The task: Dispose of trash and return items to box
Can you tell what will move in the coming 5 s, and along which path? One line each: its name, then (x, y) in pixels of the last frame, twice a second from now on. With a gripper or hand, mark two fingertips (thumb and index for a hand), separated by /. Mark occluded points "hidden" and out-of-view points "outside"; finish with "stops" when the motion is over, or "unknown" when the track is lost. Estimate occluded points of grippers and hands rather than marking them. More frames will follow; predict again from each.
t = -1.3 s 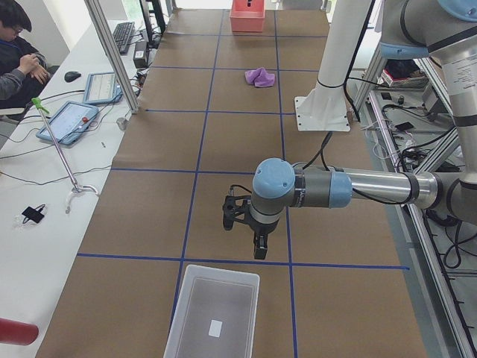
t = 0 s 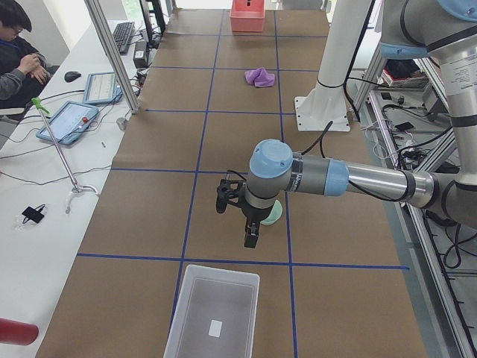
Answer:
robot's left gripper: (247, 244)/(251, 217) (229, 233)/(236, 207) (213, 229)/(225, 205) (219, 219)/(230, 196) (234, 202)/(240, 180) (248, 195)/(252, 175) (258, 192)/(262, 173) (265, 194)/(269, 176) (268, 190)/(270, 182) (270, 179)/(270, 179) (267, 183)/(268, 182)
robot's right gripper: (249, 9)/(246, 2) (245, 6)/outside (240, 2)/outside (239, 6)/outside (237, 12)/(235, 5) stops

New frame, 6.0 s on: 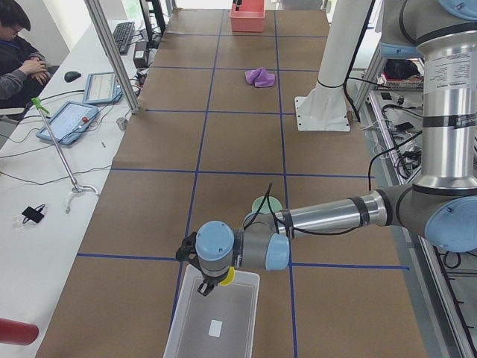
yellow cup: (223, 274) (218, 289) (212, 303) (212, 297) stops
hand on the left: (38, 59)/(45, 66) (37, 61)/(45, 68) (36, 63)/(44, 69) (28, 59)/(34, 67) (30, 64)/(36, 73) (33, 71)/(40, 78) (36, 71)/(42, 79) (38, 68)/(45, 75) (54, 57)/(61, 63) stops
hand on the right: (33, 76)/(42, 84) (33, 76)/(41, 85) (33, 77)/(41, 85) (24, 73)/(25, 80) (14, 57)/(14, 64) (5, 40)/(4, 47) (4, 35)/(1, 36) (7, 35)/(2, 27) (25, 36)/(22, 25) (30, 37)/(27, 26) (32, 38)/(28, 27)
robot's left gripper: (216, 281)/(217, 281) (208, 307)/(209, 306) (207, 312)/(207, 311) (208, 304)/(208, 304) (206, 302)/(210, 296) (193, 296)/(208, 271) (213, 247)/(221, 221) (238, 231)/(242, 208) (250, 229)/(255, 208) (252, 232)/(256, 213) (256, 228)/(260, 213)

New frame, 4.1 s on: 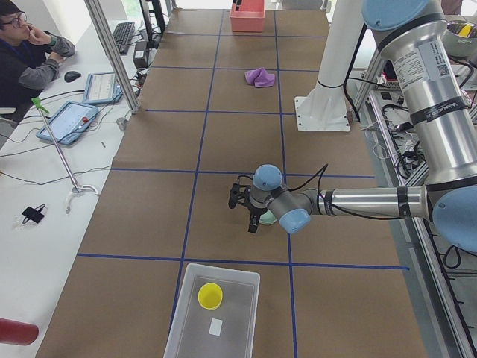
light green bowl: (267, 210) (266, 210) (264, 209) (264, 209) hidden hidden (211, 283) hidden hidden hidden hidden
hand on the right: (28, 37)/(25, 25) (30, 37)/(27, 26) (32, 38)/(28, 28) (35, 39)/(32, 29) (39, 39)/(38, 30) (37, 39)/(36, 30) (34, 40)/(31, 29) stops
robot's left gripper: (251, 229)/(255, 209) (253, 231)/(257, 213) (257, 227)/(260, 214) (260, 217)/(260, 216) (257, 221)/(257, 221) (235, 251)/(236, 250) (196, 304)/(196, 303) (198, 352)/(198, 351) outside (199, 355)/(201, 351) (174, 352)/(193, 324)

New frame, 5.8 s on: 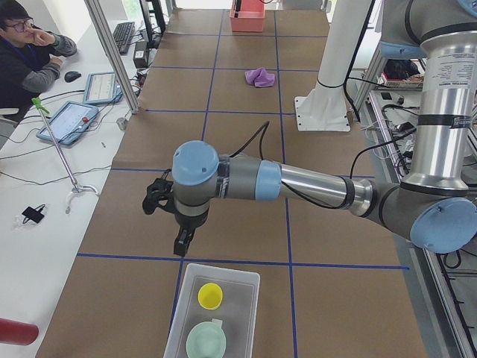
purple cloth: (260, 78) (260, 78) (260, 77) (258, 75) (256, 73) (251, 65) (238, 38) (240, 26) (241, 15) (243, 4) (247, 8)
robot's left gripper: (182, 252)/(194, 224) (209, 212)/(217, 187) (209, 207)/(218, 184) (211, 210)/(219, 186) (217, 218)/(225, 194) (227, 250)/(234, 223) (236, 264)/(239, 237) stops
robot's right gripper: (236, 20)/(235, 14) (242, 42)/(243, 36) (256, 61)/(258, 55) (261, 75)/(262, 69) (259, 75)/(259, 74) (252, 59)/(252, 58) (238, 24)/(238, 24) outside outside outside (252, 1)/outside

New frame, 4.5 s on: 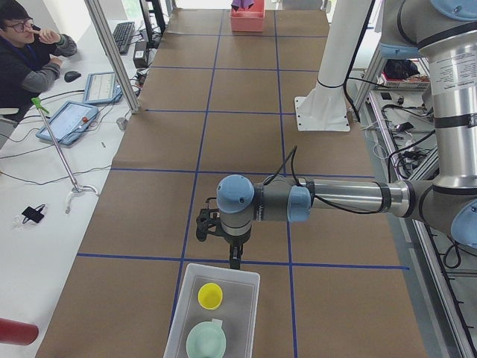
purple cloth: (243, 4) (247, 8) (250, 12) stops
hand on the right: (39, 38)/(28, 29) (40, 38)/(33, 30) (41, 37)/(38, 31) (40, 28)/(35, 21) (39, 19)/(32, 12) (42, 18)/(34, 10) (44, 16)/(36, 9) (44, 16)/(36, 9) (43, 17)/(35, 10) (41, 17)/(29, 6) (41, 18)/(27, 4)
robot's right gripper: outside (252, 1)/outside outside (238, 1)/outside (245, 6)/(246, 0) (246, 7)/(247, 1) (246, 3)/outside stops

